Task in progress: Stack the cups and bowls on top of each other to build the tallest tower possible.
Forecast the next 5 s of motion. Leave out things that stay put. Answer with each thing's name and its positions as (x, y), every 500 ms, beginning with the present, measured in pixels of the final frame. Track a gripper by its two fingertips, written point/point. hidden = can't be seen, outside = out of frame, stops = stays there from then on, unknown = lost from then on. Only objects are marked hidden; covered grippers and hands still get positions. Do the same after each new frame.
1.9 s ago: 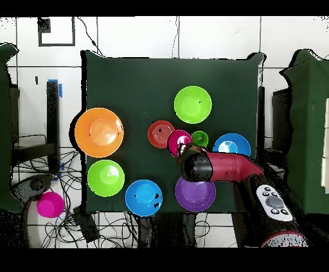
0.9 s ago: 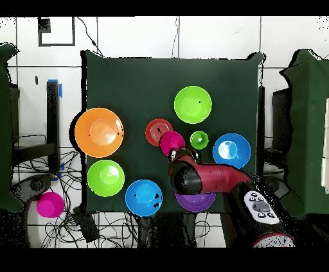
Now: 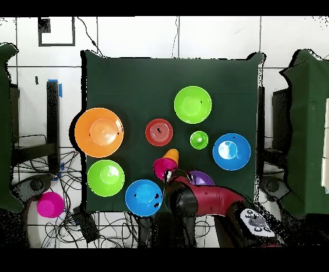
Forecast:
small pink bowl: (166, 169) (163, 178) (164, 183) (166, 184) (167, 179) (166, 170) (166, 165) (168, 163) (168, 162) (169, 160) (170, 157)
orange cup: (171, 159) (170, 163) (170, 165) (171, 165) (171, 162) (171, 159) (172, 157) stops
gripper: (177, 170)/(177, 170) (174, 180)/(174, 180) (174, 184)/(174, 184) (177, 185)/(177, 185) (178, 179)/(178, 179) (177, 168)/(177, 168) (178, 165)/(178, 165) (179, 163)/(179, 163) (179, 163)/(179, 163) (181, 160)/(181, 160) (182, 157)/(182, 157)

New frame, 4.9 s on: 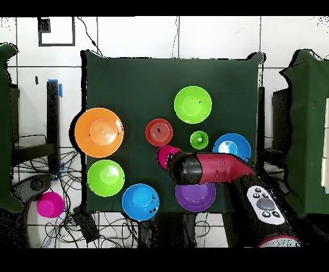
gripper: (181, 158)/(181, 158) (183, 156)/(183, 156) (184, 156)/(184, 156) (186, 157)/(186, 157) (186, 158)/(186, 158) (183, 162)/(183, 162) (182, 165)/(182, 165) (181, 165)/(181, 165) (180, 163)/(180, 163) (181, 159)/(181, 159) (183, 156)/(184, 156)

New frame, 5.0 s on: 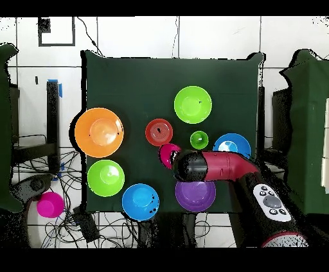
gripper: (183, 156)/(183, 156) (181, 155)/(191, 156) (180, 158)/(190, 160) (178, 166)/(188, 168) (179, 169)/(189, 171) (187, 165)/(198, 168) (191, 154)/(204, 158) (181, 126)/(193, 129) (161, 110)/(172, 113) (149, 114)/(160, 116) (151, 113)/(162, 116)

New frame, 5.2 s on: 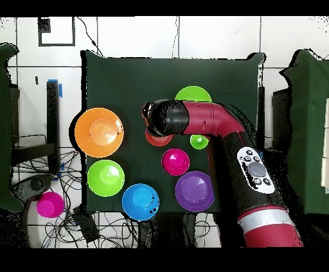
gripper: (154, 110)/(164, 112) (159, 101)/(170, 104) (165, 91)/(176, 94) (173, 90)/(184, 93) (179, 97)/(190, 100) (185, 103)/(196, 107) (190, 99)/(201, 102) (196, 98)/(206, 101) (199, 99)/(210, 103) (205, 102)/(216, 105) (208, 116)/(218, 119)

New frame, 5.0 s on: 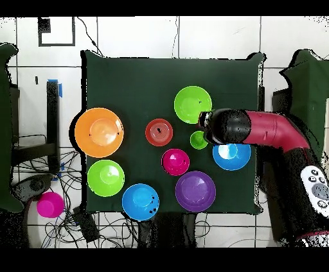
gripper: (208, 114)/(218, 116) (202, 133)/(212, 133) (188, 140)/(198, 139) (182, 137)/(193, 135) (190, 128)/(201, 126) (201, 118)/(212, 117) (204, 120)/(215, 119) (198, 125)/(208, 123) (192, 132)/(202, 129) stops

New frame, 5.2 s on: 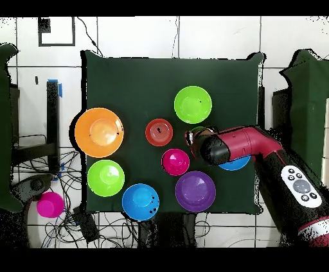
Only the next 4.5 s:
gripper: (192, 130)/(201, 128) (195, 127)/(205, 124) (196, 133)/(206, 131) (194, 142)/(204, 139) (195, 145)/(204, 142) (198, 145)/(207, 142) (199, 144)/(209, 141) (202, 144)/(211, 141) (199, 143)/(209, 140) (195, 142)/(204, 139)

